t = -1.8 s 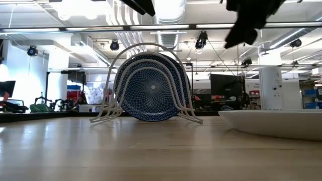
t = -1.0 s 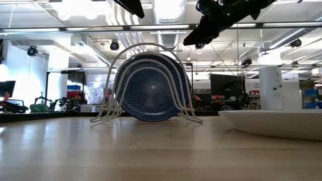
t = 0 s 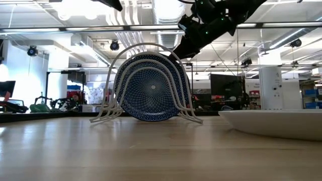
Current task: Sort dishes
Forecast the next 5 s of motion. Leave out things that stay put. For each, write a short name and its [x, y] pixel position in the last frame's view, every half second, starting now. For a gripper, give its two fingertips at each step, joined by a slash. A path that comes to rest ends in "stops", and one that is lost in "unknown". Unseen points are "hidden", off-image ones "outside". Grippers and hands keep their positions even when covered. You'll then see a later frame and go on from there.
white wire dish rack: [148, 85] [147, 85] [146, 84] [147, 82] stops
robot's left gripper: [112, 6]/[122, 9] [105, 13]/[115, 16] [103, 15]/[114, 18] [104, 14]/[114, 17] [104, 14]/[114, 17] [111, 23]/[122, 24] [121, 32]/[123, 32] [124, 35]/[124, 35] [123, 43]/[123, 43] [123, 44]/[123, 44] [124, 49]/[124, 49]
robot's right gripper: [169, 59]/[169, 60] [167, 69]/[167, 71] [167, 70]/[167, 71] [167, 66]/[167, 67] [167, 63]/[167, 63] stops

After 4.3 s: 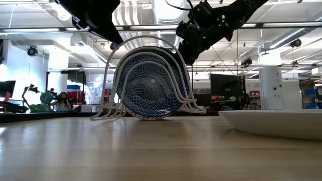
blue patterned plate: [151, 82] [151, 82] [151, 82] [152, 81] [156, 78] [158, 76] [154, 78] [152, 78] [150, 68] [150, 67] [151, 62]
white wire dish rack: [147, 79] [147, 79] [147, 79] [148, 79] [153, 76] [156, 75] [151, 77] [150, 79] [150, 82] stops
robot's left gripper: [123, 44]/[123, 44] [124, 49]/[124, 49] [124, 49]/[124, 49] [124, 50]/[124, 50] [124, 50]/[124, 50] [125, 50]/[125, 50] [126, 49]/[126, 49] [127, 51]/[127, 51] stops
robot's right gripper: [167, 62]/[167, 63] [166, 62]/[166, 62] [166, 61]/[166, 62] [166, 60]/[166, 61] [171, 57]/[171, 58] [173, 54]/[173, 55] [171, 58]/[171, 58] [170, 58]/[170, 59] [167, 52]/[167, 52] [167, 51]/[167, 51] [168, 46]/[168, 47]

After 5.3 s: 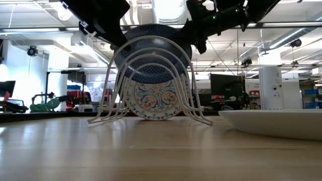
blue patterned plate: [153, 54] [165, 44] [177, 39] [189, 37] [201, 40] [226, 49] [240, 64] [245, 77] [248, 85] [245, 90] [240, 96]
robot's left gripper: [130, 50]/[130, 50] [130, 45]/[130, 45] [129, 37]/[129, 37] [128, 32]/[128, 32] [126, 28]/[126, 28] [123, 19]/[123, 19] [118, 11]/[118, 11] [116, 9]/[116, 9] [111, 6]/[111, 6] stops
robot's right gripper: [171, 39]/[171, 39] [181, 30]/[181, 30] [193, 25]/[193, 25] [204, 23]/[204, 23] [211, 18]/[211, 19] [233, 30]/[233, 30] [247, 43]/[247, 43] [249, 57]/[249, 57] [251, 66]/[251, 67] [251, 74]/[251, 74] [249, 85]/[249, 85]

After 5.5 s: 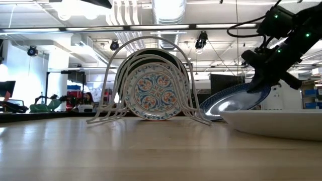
blue patterned plate: [235, 102] [230, 104] [230, 105] [230, 106] [230, 107] [230, 108] [230, 109] [233, 111] [235, 113] [236, 114] [238, 115]
white wire dish rack: [149, 83] [144, 83] stops
robot's right gripper: [253, 96]/[253, 96] [251, 101]/[252, 102] [254, 106]/[255, 106] [253, 105]/[253, 105] [252, 105]/[253, 106] [253, 106]/[255, 107] [253, 106]/[255, 107] [255, 108]/[259, 110] [257, 111]/[263, 113] [260, 113]/[266, 115] [260, 114]/[272, 119]

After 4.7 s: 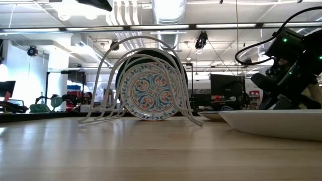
white floral plate: [152, 92] [152, 92] [152, 92] [152, 92] [152, 92] [152, 92] [152, 92] [152, 92] [151, 91] [149, 88] [159, 68]
robot's left gripper: [111, 9]/[111, 9] [112, 10]/[112, 10] [112, 10]/[112, 10] [114, 13]/[114, 13] [114, 13]/[114, 13] [113, 14]/[113, 14] stops
robot's right gripper: [260, 113]/[269, 116] [263, 115]/[275, 120] [275, 98]/[288, 99] [248, 61]/[256, 65] [206, 38]/[207, 44] [187, 63]/[187, 65] [181, 73]/[183, 75] [175, 80]/[177, 81] [174, 85]/[175, 86] [173, 83]/[173, 83] [175, 69]/[175, 69]

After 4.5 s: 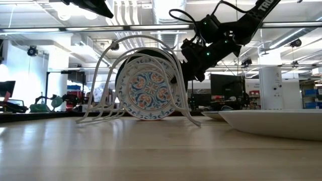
white floral plate: [149, 88] [159, 68] [168, 48] [186, 38] [208, 35] [244, 28] [278, 54] [287, 72] [289, 88] [288, 95] [287, 100]
robot's right gripper: [173, 83]/[173, 83] [175, 69]/[175, 69] [184, 46]/[184, 46] [209, 31]/[209, 31] [229, 31]/[229, 31] [262, 29]/[262, 29] [286, 52]/[286, 52] [300, 69]/[300, 70] [299, 82]/[299, 82] [297, 87]/[297, 87] [300, 91]/[300, 91]

